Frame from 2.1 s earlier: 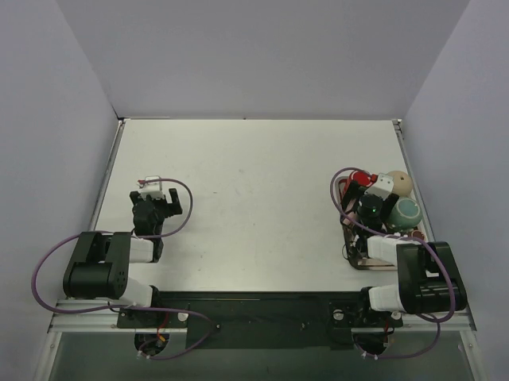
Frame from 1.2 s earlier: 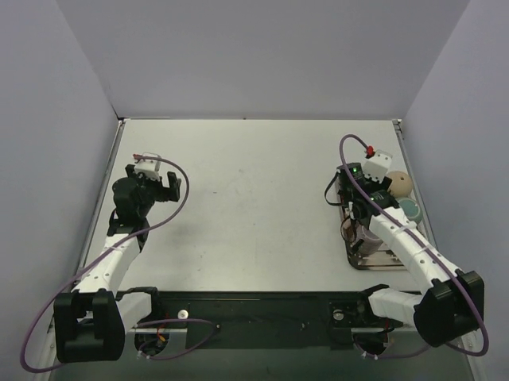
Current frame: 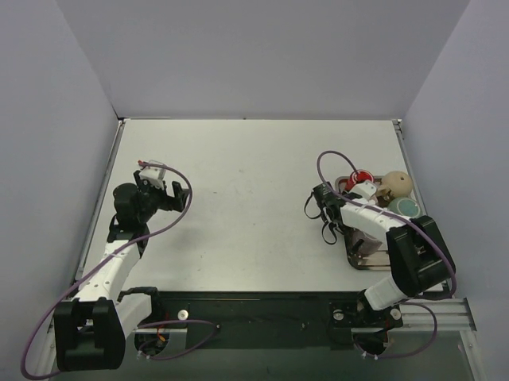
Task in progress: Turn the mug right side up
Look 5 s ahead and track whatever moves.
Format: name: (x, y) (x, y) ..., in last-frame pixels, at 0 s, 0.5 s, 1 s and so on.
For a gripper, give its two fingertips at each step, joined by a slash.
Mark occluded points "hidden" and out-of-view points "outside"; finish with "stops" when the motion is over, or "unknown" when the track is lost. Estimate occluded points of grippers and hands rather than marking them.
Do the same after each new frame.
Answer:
pink mug: hidden hidden (290, 172) (217, 172) (188, 187) (168, 197) (168, 193) (169, 191) (169, 188) stops
red mug: (359, 186) (359, 186) (359, 186) (359, 186) hidden hidden hidden hidden hidden hidden (243, 145)
left gripper: (165, 182)/(188, 190) (170, 174)/(194, 187) (189, 166)/(206, 178) (200, 177)/(206, 181) (180, 193)/(186, 195) (166, 205)/(173, 204) (163, 199)/(173, 199) (162, 189)/(176, 192) (181, 176)/(192, 182) (203, 165)/(211, 173) (222, 155)/(227, 165)
right gripper: (341, 221)/(351, 225) (337, 208)/(343, 209) (284, 190)/(289, 188) (255, 182)/(267, 184) (312, 170)/(340, 185) (347, 172)/(381, 191) (342, 199)/(356, 202) (344, 201)/(353, 203) (313, 192)/(319, 192) (273, 179)/(279, 178) (238, 170)/(247, 164)

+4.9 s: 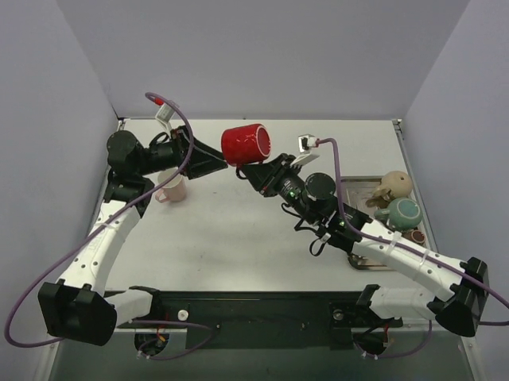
red mug: (246, 145) (227, 147) (213, 181) (213, 188) (219, 185) stops
mauve mug with black handle: hidden (368, 237) hidden hidden hidden hidden (350, 193) (295, 173) (247, 156) (202, 178) (167, 220)
left gripper: (223, 156)/(227, 166) (220, 152)/(226, 160) (210, 187)/(216, 189) (211, 193)/(218, 195) (213, 189)/(229, 193) (217, 184)/(237, 169) (216, 158)/(229, 186) (227, 161)/(237, 178) (236, 164)/(242, 171) (198, 183)/(202, 188) (165, 226)/(170, 229)
right gripper: (239, 169)/(245, 166) (230, 174)/(257, 156) (315, 185)/(356, 202) (350, 202)/(384, 230) (351, 241)/(365, 249) (353, 245)/(361, 248) (340, 211)/(346, 208) (289, 195)/(294, 192) (245, 181)/(252, 176) (297, 195)/(317, 166) (374, 201)/(409, 226)

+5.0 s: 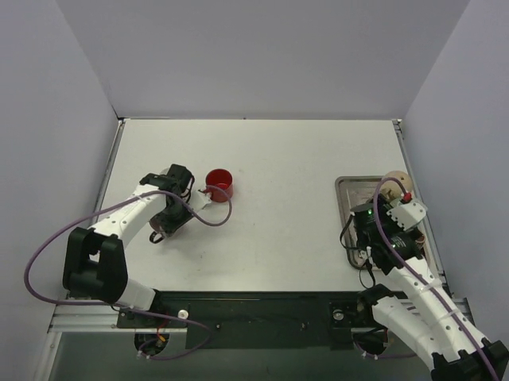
small brown mug: (412, 241) (412, 241) (412, 241) hidden hidden hidden (300, 175) (243, 172) (232, 179) (208, 216) (202, 223)
left gripper: (163, 229)/(169, 231) (166, 222)/(176, 227) (169, 218)/(182, 224) (175, 221)/(189, 225) (180, 223)/(194, 225) (200, 215)/(221, 205) (222, 185)/(235, 205) (225, 174)/(234, 187) (223, 186)/(228, 190) (202, 222)/(208, 224) (199, 229)/(206, 234)
right gripper: (378, 201)/(414, 229) (388, 208)/(413, 237) (396, 217)/(413, 243) (400, 235)/(415, 248) (408, 248)/(416, 252) (374, 223)/(381, 222) (288, 197)/(294, 193) (235, 199)/(245, 192) (257, 195)/(288, 190) (378, 186)/(418, 216) (389, 199)/(417, 227)

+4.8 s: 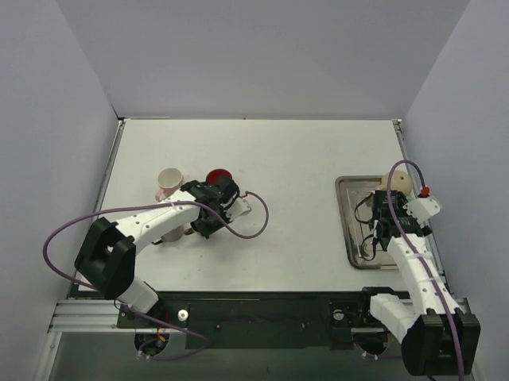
teal mug: (402, 212) hidden hidden hidden hidden (371, 189) (321, 179) (258, 166) (224, 174) (234, 211) (239, 231)
left gripper: (199, 230)/(205, 234) (198, 228)/(208, 234) (199, 229)/(214, 230) (202, 231)/(226, 221) (203, 236)/(230, 222) (201, 225)/(219, 215) (206, 205)/(218, 201) (213, 183)/(222, 187) (219, 184)/(226, 191) (228, 220)/(234, 225) (232, 239)/(240, 243)
right gripper: (394, 196)/(426, 229) (382, 204)/(403, 223) (374, 210)/(387, 218) (377, 211)/(385, 218) (378, 217)/(385, 222) (365, 208)/(372, 207) (316, 199)/(322, 196) (256, 191)/(262, 187) (255, 184)/(270, 180) (337, 173)/(363, 179) (378, 175)/(402, 184)

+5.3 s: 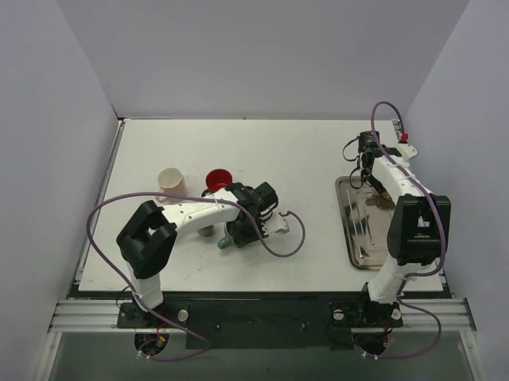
round beige mug: (395, 185) hidden hidden (382, 180) (326, 141) (244, 159) (207, 160) (156, 176) (126, 200) (128, 204) (129, 204)
left gripper: (232, 239)/(241, 244) (236, 242)/(254, 240) (238, 242)/(263, 230) (235, 231)/(254, 221) (221, 169)/(232, 183) (223, 169)/(228, 183) (203, 171)/(209, 180) (158, 183)/(164, 189) (125, 204)/(133, 207) (126, 205)/(137, 210) (128, 183)/(148, 184)
right gripper: (375, 184)/(391, 190) (376, 191)/(385, 196) (376, 193)/(383, 197) (365, 192)/(372, 194) (309, 163)/(315, 160) (238, 189)/(244, 185) (235, 193)/(247, 175) (263, 197)/(278, 161) (280, 203)/(294, 183) (286, 203)/(305, 207) (312, 200)/(348, 208)

